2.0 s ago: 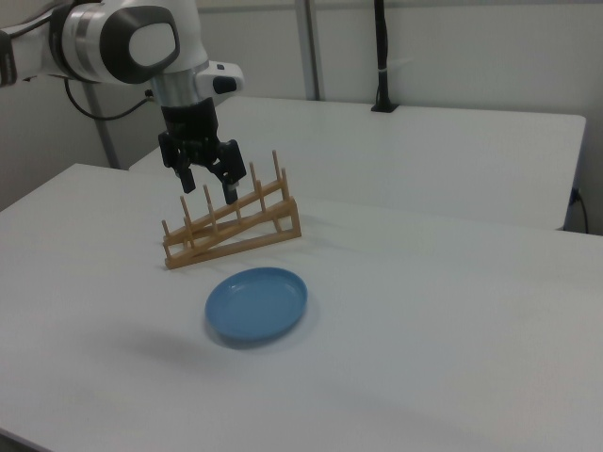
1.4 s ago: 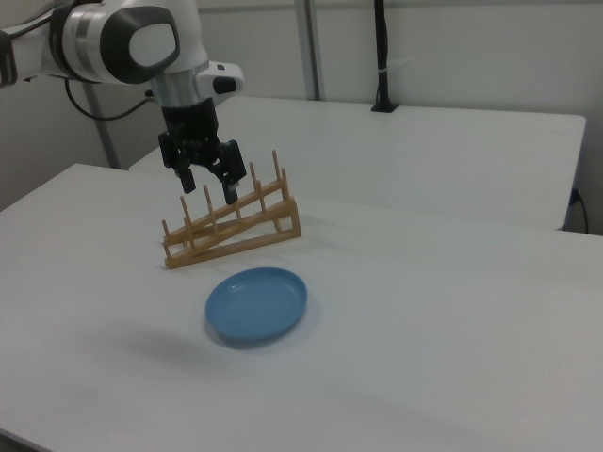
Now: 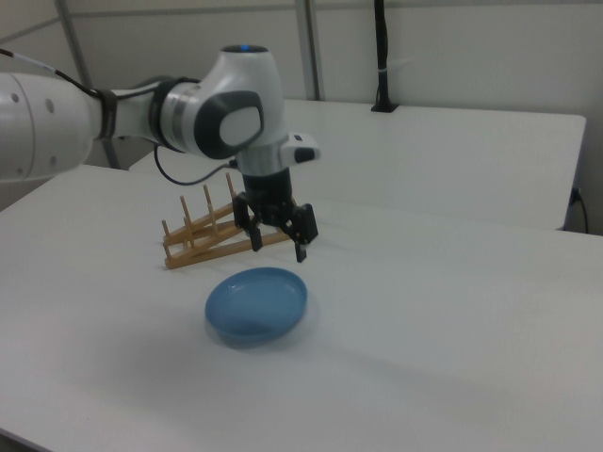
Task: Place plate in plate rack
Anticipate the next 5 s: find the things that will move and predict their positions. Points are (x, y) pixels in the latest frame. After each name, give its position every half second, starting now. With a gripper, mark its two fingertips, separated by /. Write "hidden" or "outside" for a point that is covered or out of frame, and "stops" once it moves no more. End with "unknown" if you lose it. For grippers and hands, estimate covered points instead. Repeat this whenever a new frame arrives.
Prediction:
blue plate: (256, 304) (256, 304) (256, 304) (256, 304) (257, 303) (259, 300) (261, 297) (265, 280) (271, 243) (277, 206) (281, 173)
gripper: (301, 260)/(261, 250) (315, 293)/(279, 285) (320, 307)/(289, 300) (318, 317)/(293, 311) (315, 319)/(297, 314) (309, 313)/(303, 312) (309, 309)/(303, 308) (310, 294)/(305, 293) (314, 268)/(311, 268) (322, 220)/(319, 219) (323, 137)/(320, 138)

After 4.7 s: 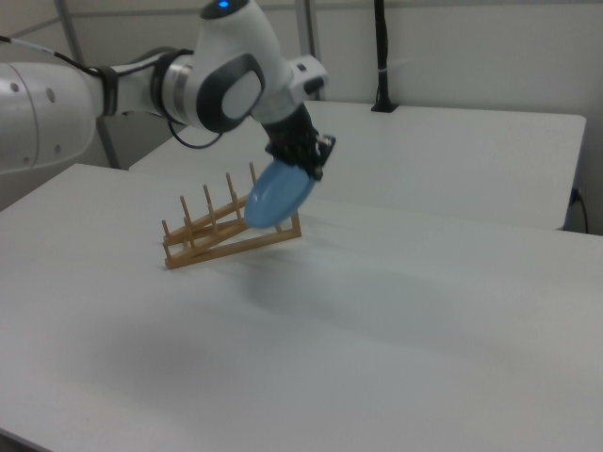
blue plate: (280, 191) (283, 159) (285, 128) (280, 126) (275, 127) (270, 129) (270, 140) (271, 152) (271, 162) stops
gripper: (320, 181)/(318, 181) (320, 122)/(317, 122) (302, 105)/(300, 106) (292, 103)/(290, 104) (276, 104)/(274, 105) (281, 105)/(280, 106) (282, 122)/(280, 123) (285, 126)/(272, 139) (271, 117)/(246, 127) (239, 128)/(215, 117) (210, 171)/(180, 160)

